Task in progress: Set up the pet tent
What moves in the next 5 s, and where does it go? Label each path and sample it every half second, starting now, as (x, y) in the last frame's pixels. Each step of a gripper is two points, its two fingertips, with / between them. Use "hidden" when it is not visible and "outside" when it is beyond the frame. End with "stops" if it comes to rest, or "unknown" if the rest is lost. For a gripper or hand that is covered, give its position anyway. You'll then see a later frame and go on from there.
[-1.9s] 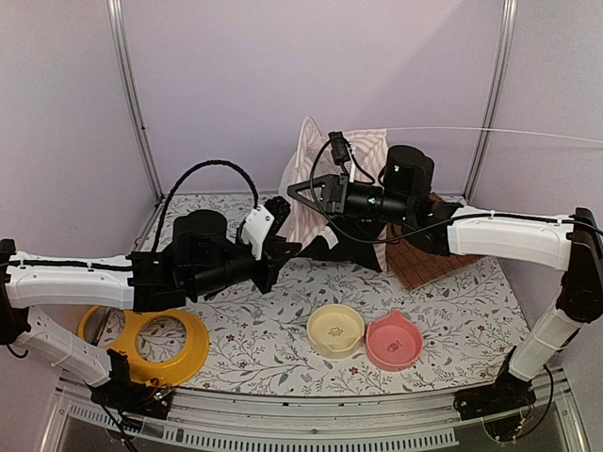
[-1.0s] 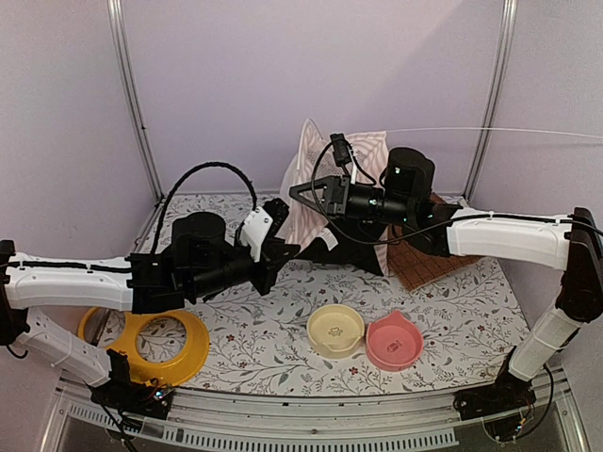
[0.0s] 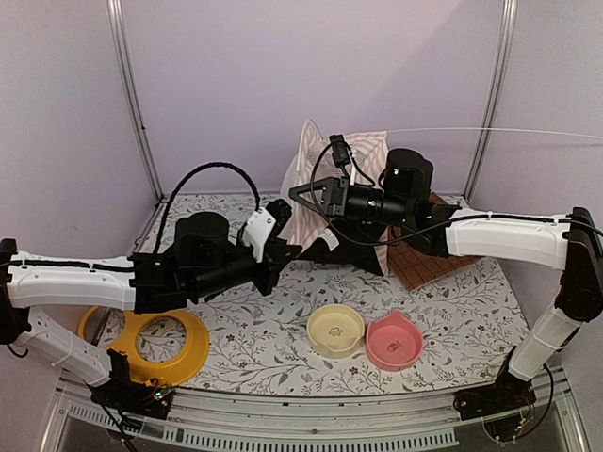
pink striped pet tent with white poles: (338, 201) (337, 201) (345, 196) (342, 198) (347, 196) (347, 196) (359, 177) (356, 173) (351, 176) (345, 179) (298, 191)
robot's left gripper: (300, 252)/(301, 253) (302, 254)/(302, 255) (297, 251)/(298, 252) (290, 252)/(291, 253) (288, 250)/(289, 250) (289, 253)/(289, 254) (282, 247)/(287, 253) (275, 240)/(280, 245) (281, 229)/(290, 235) (243, 178)/(261, 185) (261, 144)/(279, 147)
robot's right gripper: (293, 190)/(294, 190) (291, 194)/(291, 194) (284, 195)/(285, 195) (285, 200)/(285, 200) (280, 200)/(280, 200) (278, 204)/(278, 204) (281, 201)/(282, 201) (283, 203)/(283, 203) (278, 207)/(279, 207) (272, 219)/(272, 219) (254, 260)/(254, 260)

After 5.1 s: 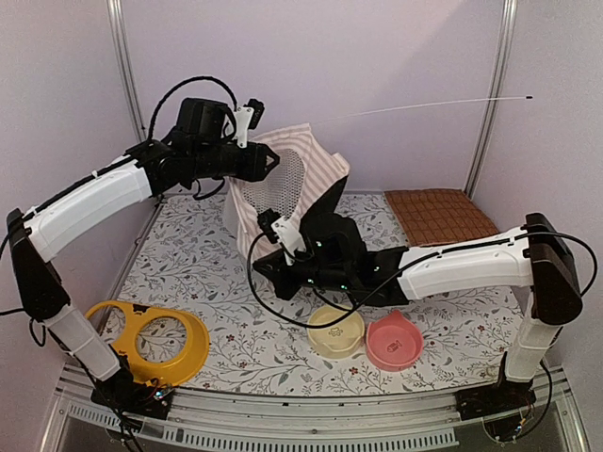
pink striped pet tent with white poles: (284, 195) (281, 194) (276, 193) (273, 193) (257, 192) (242, 178) (243, 170) (234, 154) (225, 138) (221, 130) (223, 131)
robot's left gripper: (262, 157)/(277, 160) (216, 146)/(236, 144) (214, 175)/(233, 170) (228, 176)/(228, 176) (217, 164)/(217, 164) (207, 157)/(208, 157) (201, 148)/(201, 148) (179, 115)/(180, 116) (169, 99)/(169, 100) stops
robot's right gripper: (256, 264)/(256, 264) (256, 266)/(256, 266) (256, 270)/(257, 270) (252, 273)/(262, 264) (247, 222)/(269, 206) (306, 172)/(338, 165) (352, 170)/(385, 162) (370, 241)/(393, 227) (379, 251)/(398, 239) (393, 275)/(411, 265) (389, 302)/(407, 293)

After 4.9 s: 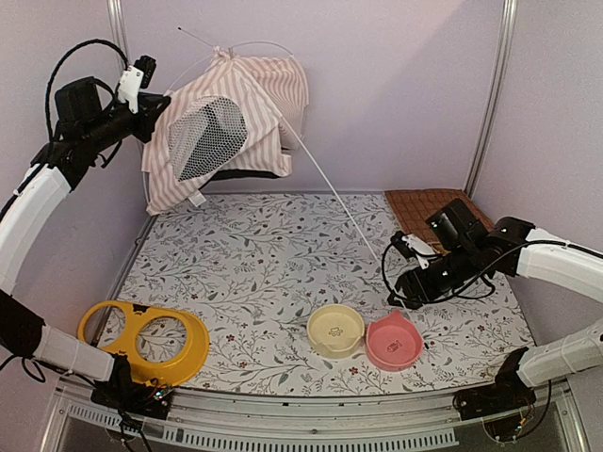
pink striped pet tent with white poles: (222, 131) (223, 132) (224, 132) (225, 128) (227, 117) (230, 103) (240, 107) (249, 120) (252, 136) (237, 157) (230, 166)
robot's left gripper: (168, 100)/(168, 100) (170, 101)/(170, 101) (172, 101)/(172, 101) (177, 102)/(178, 102) (194, 106)/(194, 107) (200, 108)/(200, 108) (214, 121)/(214, 121) (222, 141)/(222, 141) (231, 158)/(231, 159) (191, 141)/(212, 149) (191, 146)/(218, 156)
robot's right gripper: (389, 302)/(407, 293) (403, 279)/(423, 272) (396, 309)/(410, 302) (398, 315)/(398, 315) (381, 305)/(381, 304) (377, 285)/(377, 285) (368, 267)/(368, 266) (362, 256)/(362, 255) (349, 232)/(349, 232) (326, 243)/(326, 242) (313, 238)/(313, 238)

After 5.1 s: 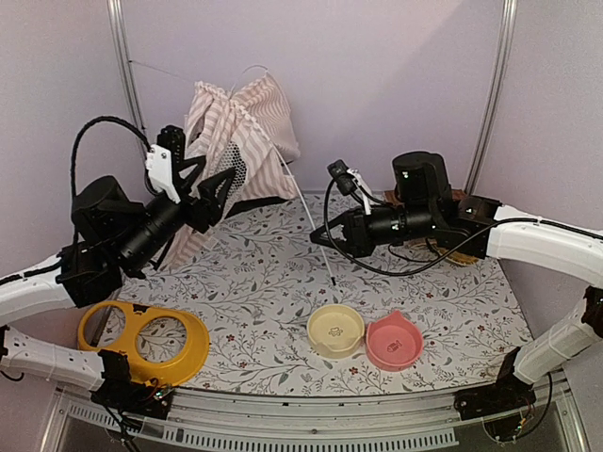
pink striped pet tent with white poles: (229, 168) (232, 149) (224, 146) (226, 140) (223, 135) (223, 131) (226, 128) (229, 126) (233, 132) (236, 137) (230, 137)
robot's left gripper: (209, 160)/(236, 172) (204, 164)/(234, 174) (256, 211)/(286, 222) (256, 203)/(287, 208) (264, 189)/(289, 194) (267, 183)/(280, 184) (274, 181)/(275, 181) (284, 219)/(284, 219) (288, 247)/(289, 247) stops
robot's right gripper: (312, 236)/(312, 236) (314, 221)/(314, 221) (305, 217)/(306, 217) (298, 209)/(298, 209) (288, 203)/(288, 203) (286, 201)/(286, 201) (284, 199)/(285, 199) (286, 184)/(286, 184) (284, 172)/(284, 172) stops

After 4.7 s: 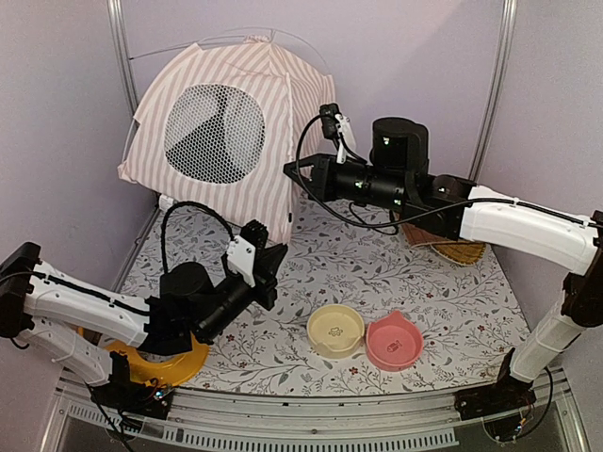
pink striped pet tent with white poles: (231, 137) (230, 137) (231, 143) (237, 162) (241, 176) (243, 195) (251, 211) (259, 219) (268, 225) (279, 217) (288, 216)
robot's left gripper: (287, 249)/(287, 249) (286, 248)/(286, 248) (285, 244)/(285, 244) (280, 237)/(296, 246) (214, 136)/(235, 137) (185, 77)/(206, 77) (209, 117)/(225, 122) (215, 134)/(226, 139) (233, 142)/(234, 142) (250, 138)/(250, 138) (264, 140)/(264, 140)
robot's right gripper: (287, 167)/(288, 167) (286, 169)/(286, 169) (279, 187)/(279, 187) (286, 207)/(286, 207) (300, 224)/(300, 224) (310, 241)/(310, 241) (324, 247)/(324, 247) (330, 248)/(331, 248) (342, 252)/(349, 247) (342, 247)/(362, 233) (331, 202)/(338, 198)

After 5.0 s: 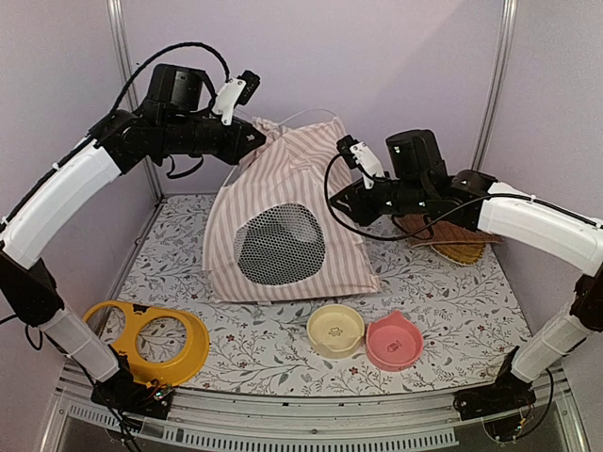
pink striped pet tent with white poles: (287, 216) (299, 213) (335, 217) (334, 208) (331, 206) (337, 201) (343, 196) (344, 192) (347, 182) (359, 169) (358, 178)
robot's left gripper: (264, 140)/(264, 140) (285, 141)/(286, 141) (294, 138)/(294, 138) (302, 132)/(303, 132) (308, 132)/(309, 132) (310, 125)/(311, 125) (304, 115)/(317, 110) (229, 71)/(249, 66) (206, 109)/(225, 114) (226, 154)/(238, 163) (224, 200)/(230, 207)
robot's right gripper: (331, 202)/(338, 198) (323, 174)/(326, 172) (317, 161)/(342, 149) (332, 130)/(367, 126) (291, 196)/(329, 190) (300, 198)/(328, 194) (341, 189)/(342, 189) (383, 179)/(383, 178) (400, 158)/(400, 157) (414, 141)/(415, 140) (413, 141)/(413, 141)

